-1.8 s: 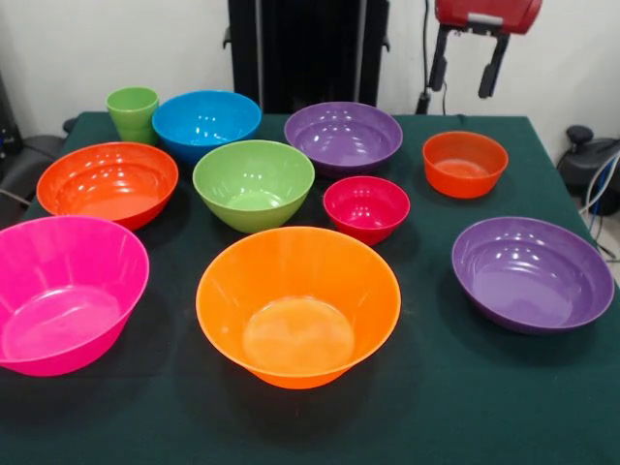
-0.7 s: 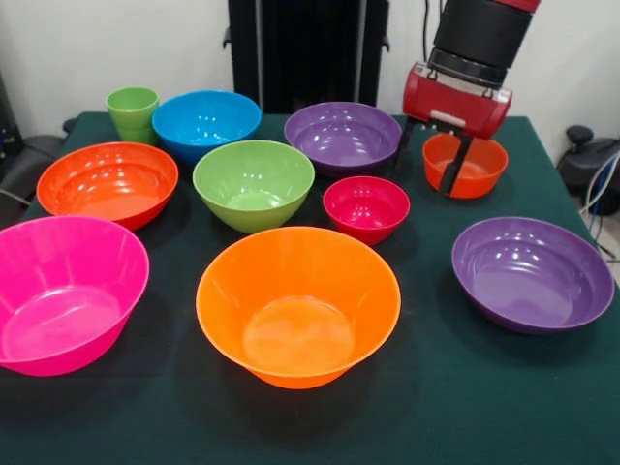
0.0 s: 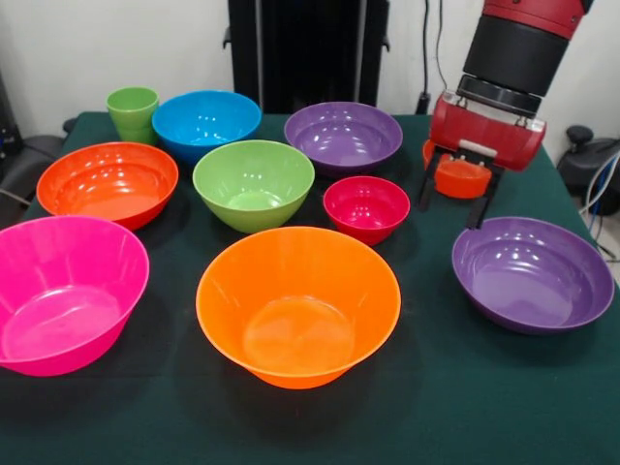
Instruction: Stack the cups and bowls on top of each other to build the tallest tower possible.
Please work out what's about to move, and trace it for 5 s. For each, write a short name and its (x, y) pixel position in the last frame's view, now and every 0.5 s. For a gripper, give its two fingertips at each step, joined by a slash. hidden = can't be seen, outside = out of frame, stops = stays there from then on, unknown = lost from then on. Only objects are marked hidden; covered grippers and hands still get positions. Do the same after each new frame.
shallow purple bowl: (533, 275) (533, 275) (533, 275) (533, 275) (533, 275) (533, 275) (533, 275) (533, 275) (544, 284) (564, 291) (529, 258)
gripper: (469, 225)/(431, 211) (480, 238)/(442, 224) (470, 260)/(432, 246) (476, 266)/(439, 253) (468, 271)/(432, 258) (462, 277)/(429, 264) (474, 279)/(440, 267) (477, 288)/(444, 276) (478, 286)/(465, 282) (493, 277)/(492, 277) (473, 245)/(473, 245)

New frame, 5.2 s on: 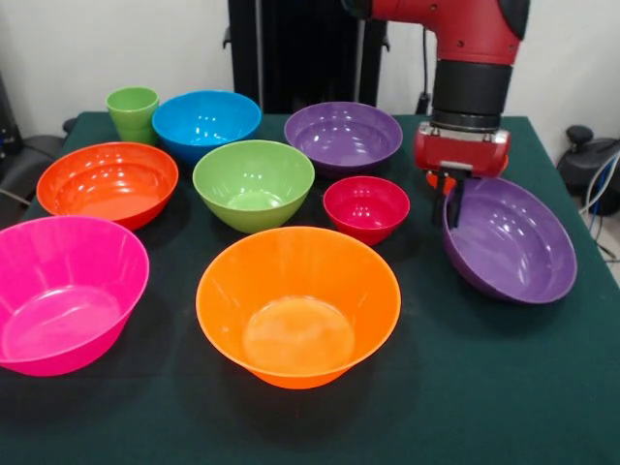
shallow purple bowl: (510, 240) (485, 200) (491, 179) (502, 180) (510, 192) (505, 203) stops
small orange bowl: (465, 165) (463, 160) (462, 155) (460, 152) stops
gripper: (455, 232)/(455, 232) (425, 196)/(425, 196) (437, 176)/(437, 176) (453, 178)/(451, 178) (489, 171)/(455, 172) (481, 137)/(445, 136) (457, 100)/(419, 96) (437, 107)/(399, 101) (433, 146)/(392, 137) (445, 150)/(399, 139) (440, 190)/(391, 178)

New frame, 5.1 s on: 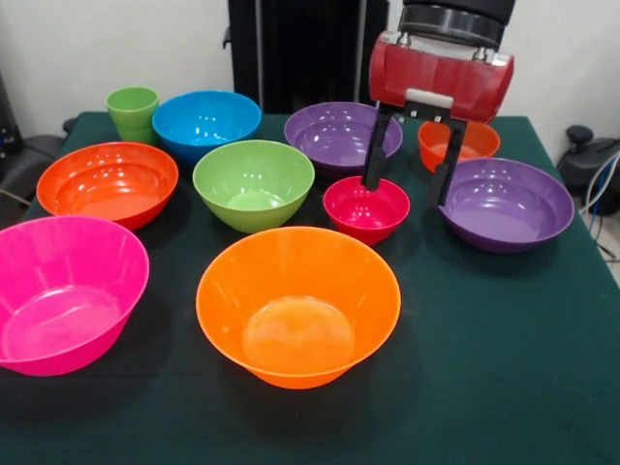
gripper: (424, 209)/(375, 196) (391, 251)/(347, 236) (389, 280)/(346, 265) (392, 297)/(350, 282) (399, 301)/(358, 287) (411, 298)/(370, 283) (420, 305)/(378, 290) (427, 321)/(386, 307) (425, 327)/(386, 313) (406, 321)/(404, 320) (405, 321)/(405, 321)

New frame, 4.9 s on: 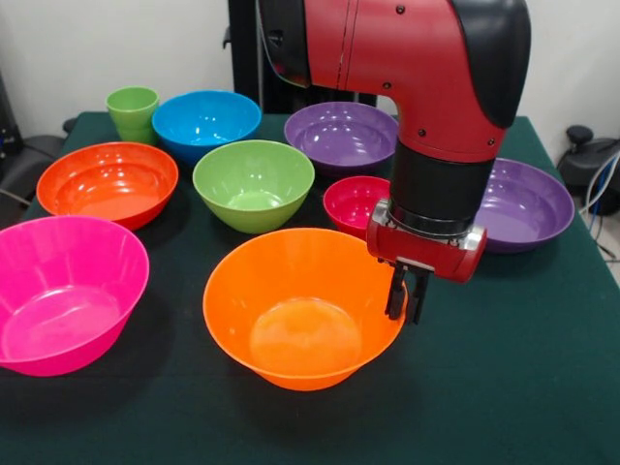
large orange bowl: (305, 308) (307, 308) (340, 301) (382, 301) (453, 299) (514, 281) (574, 268) (602, 269) (614, 285) (618, 298) (618, 308)
gripper: (405, 321)/(405, 321) (409, 321)/(409, 321) (439, 295)/(439, 295) (467, 264)/(467, 264) (505, 244)/(505, 244) (566, 217)/(566, 217) outside outside outside outside outside

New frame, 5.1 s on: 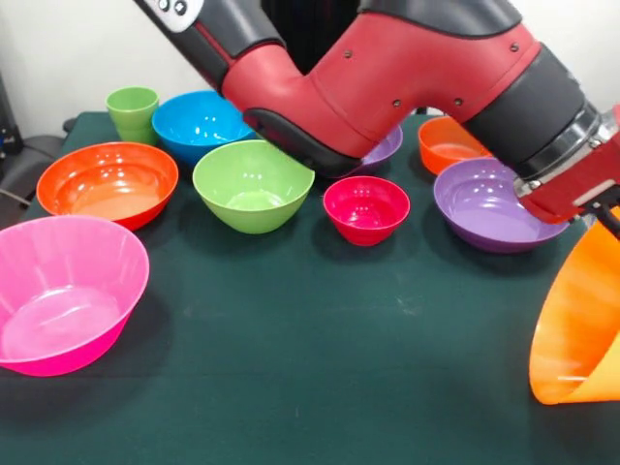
large orange bowl: (618, 310) (595, 325) (572, 332) (575, 329) (578, 324) (574, 318) (563, 314) (552, 313) (545, 309) (538, 300) (527, 288)
gripper: outside (615, 245)/(615, 245) (581, 248)/(581, 248) (597, 246)/(597, 246) (609, 242)/(609, 242) (590, 230)/(590, 230) (555, 222)/(555, 222) (525, 225)/(525, 225) (514, 225)/(514, 225) (498, 210)/(498, 210) (480, 194)/(480, 194)

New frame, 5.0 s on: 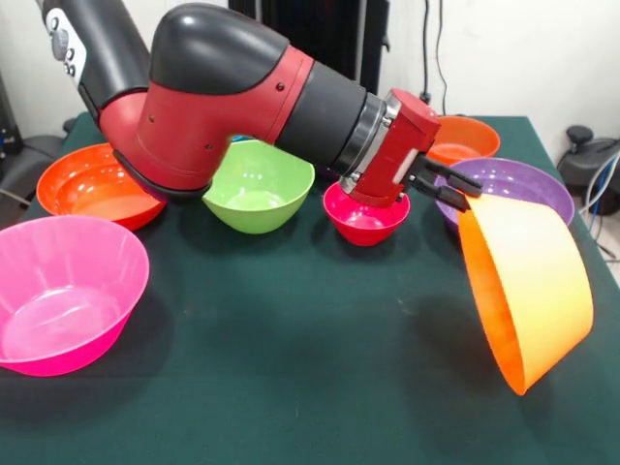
large orange bowl: (527, 288) (521, 290) (511, 293) (495, 302) (477, 311) (447, 318) (425, 328) (411, 359) stops
gripper: (480, 194)/(480, 194) (470, 198)/(470, 198) (454, 209)/(454, 209) (436, 223)/(436, 223) (416, 235)/(412, 242) (407, 230)/(384, 262) (378, 252)/(353, 280) (307, 286)/(273, 306) (305, 275)/(268, 281) (397, 214)/(359, 215) (445, 190)/(407, 189)

